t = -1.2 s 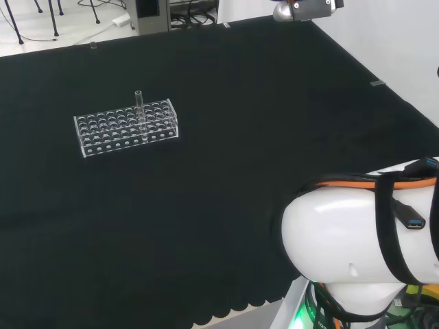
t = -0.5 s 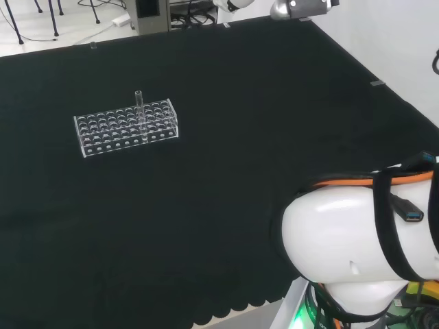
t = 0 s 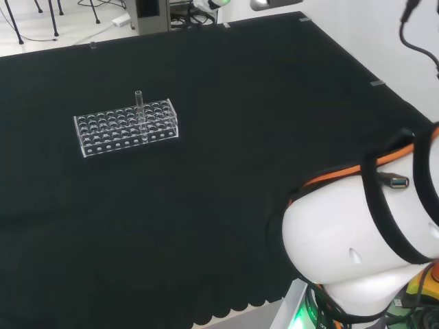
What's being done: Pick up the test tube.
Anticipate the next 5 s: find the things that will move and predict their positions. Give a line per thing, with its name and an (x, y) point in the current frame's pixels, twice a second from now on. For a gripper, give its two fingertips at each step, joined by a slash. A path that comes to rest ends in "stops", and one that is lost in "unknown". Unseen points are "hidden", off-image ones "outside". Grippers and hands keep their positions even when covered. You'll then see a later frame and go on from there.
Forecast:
robot gripper: (201, 8)/(193, 0) (179, 17)/(171, 0) (159, 38)/(151, 7) (144, 58)/(136, 31) (144, 80)/(135, 57) (143, 102)/(133, 83) (143, 110)/(134, 94) (143, 109)/(137, 95) (141, 109)/(136, 96) stops

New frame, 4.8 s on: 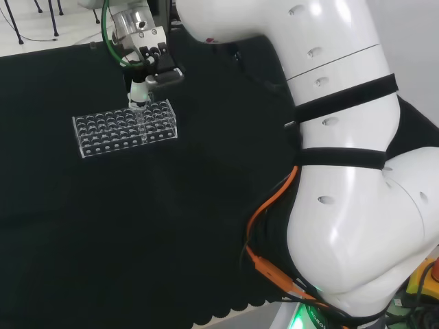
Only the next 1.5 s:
clear glass test tube: (141, 117) (141, 116) (139, 107) (137, 101)
robot gripper: (137, 109)/(133, 97) (140, 109)/(136, 96) (138, 95)/(132, 84) (136, 88)/(128, 76)

